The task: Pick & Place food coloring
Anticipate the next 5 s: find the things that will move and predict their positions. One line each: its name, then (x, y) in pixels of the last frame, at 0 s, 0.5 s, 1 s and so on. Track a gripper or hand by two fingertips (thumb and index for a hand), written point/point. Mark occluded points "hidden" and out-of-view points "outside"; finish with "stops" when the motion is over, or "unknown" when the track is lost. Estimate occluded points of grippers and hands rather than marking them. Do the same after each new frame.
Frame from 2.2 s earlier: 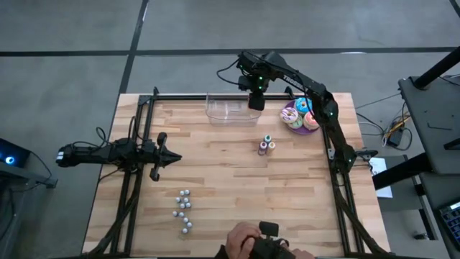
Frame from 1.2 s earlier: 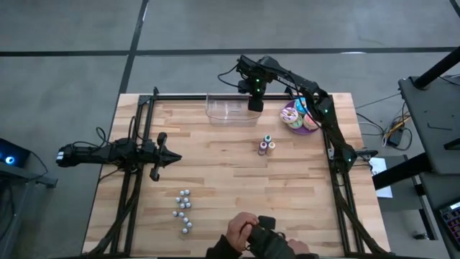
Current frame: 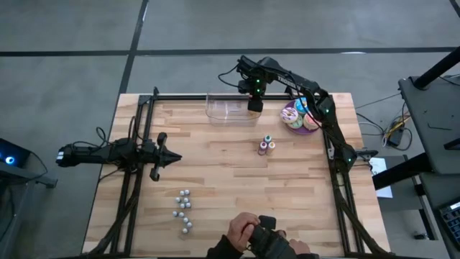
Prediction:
hand on the left: (252, 225)/(259, 221) (264, 244)/(268, 234) outside outside outside outside outside outside outside outside outside
hand on the right: (289, 242)/(282, 232) (294, 252)/(288, 242) outside outside outside outside outside outside outside outside outside
robot's right gripper: (252, 105)/(252, 99) (255, 100)/(255, 94) (258, 108)/(258, 101) (269, 123)/(269, 117) (274, 137)/(274, 131) (274, 141)/(275, 133) (275, 145)/(277, 136) (270, 147)/(272, 139) stops

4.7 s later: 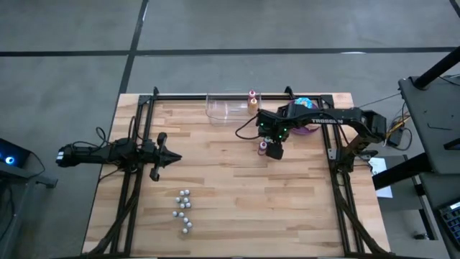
yellow food coloring bottle: hidden hidden hidden hidden (277, 142) (273, 122) hidden hidden hidden hidden hidden
hand on the left: outside outside outside outside outside outside (277, 258)/(284, 254) (266, 255)/(270, 246) (262, 248)/(265, 239) stops
robot's right gripper: (270, 149)/(272, 140) (270, 150)/(271, 141) (270, 149)/(272, 141) (271, 147)/(272, 143) (279, 144)/(280, 139) (276, 120)/(277, 116) (264, 105)/(265, 101) (255, 104)/(255, 100) (256, 107)/(257, 103) stops

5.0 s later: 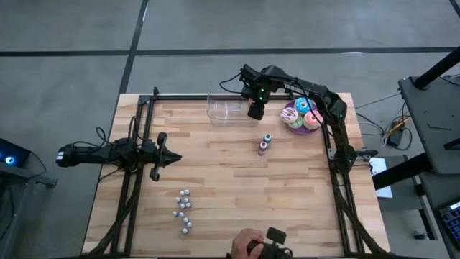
hand on the left: (261, 245)/(263, 237) (261, 245)/(262, 237) (261, 245)/(262, 237) (268, 253)/(272, 246) (272, 258)/(277, 252) outside outside outside outside outside outside
robot's right gripper: (255, 109)/(257, 106) (254, 109)/(256, 106) (254, 110)/(256, 105) (256, 107)/(257, 102) (261, 108)/(262, 102) (265, 121)/(265, 114) (270, 136)/(269, 128) (268, 144)/(266, 136) (267, 149)/(264, 141) stops

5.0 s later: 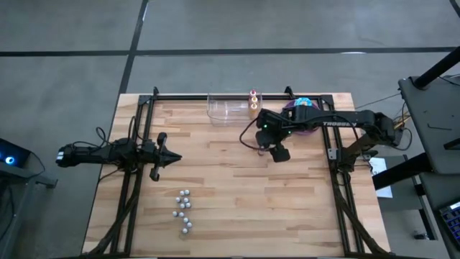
purple food coloring bottle: (262, 148) (262, 148) (262, 148) (262, 148) (262, 148) (262, 148) (261, 139) (259, 124) (258, 109) (254, 108) (253, 110)
robot's right gripper: (266, 151)/(261, 139) (265, 152)/(259, 140) (265, 151)/(261, 141) (265, 151)/(261, 142) (263, 151)/(259, 143) (263, 150)/(260, 144) (261, 144)/(259, 139) (260, 121)/(259, 116) (261, 107)/(261, 103) (255, 107)/(255, 103) (256, 111)/(255, 106)

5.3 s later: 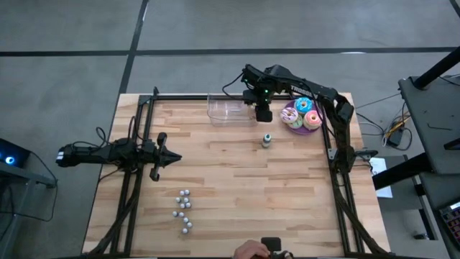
robot's right gripper: (258, 111)/(257, 107) (256, 112)/(256, 108) (256, 113)/(255, 110) (256, 114)/(255, 110) (255, 114)/(255, 111) (255, 115)/(255, 110) (255, 116)/(255, 109) (258, 110)/(257, 103) (260, 116)/(259, 109) (259, 123)/(258, 115) (263, 134)/(261, 124)

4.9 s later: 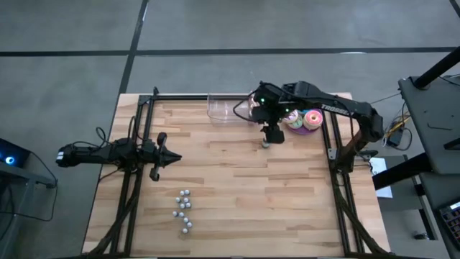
teal food coloring bottle: (267, 141) (267, 141) (267, 141) (267, 141) (267, 141) (267, 141) (266, 140) (265, 132) (259, 114) (253, 96) (241, 94)
hand on the left: outside outside outside outside outside outside outside outside outside (282, 258)/(291, 254) (262, 257)/(267, 243)
robot's right gripper: (261, 131)/(259, 122) (270, 143)/(267, 130) (269, 144)/(265, 131) (268, 143)/(266, 131) (268, 144)/(266, 133) (267, 142)/(265, 134) (266, 140)/(265, 136) (267, 133)/(266, 129) (263, 111)/(263, 107) (255, 94)/(256, 90) (243, 92)/(244, 88)

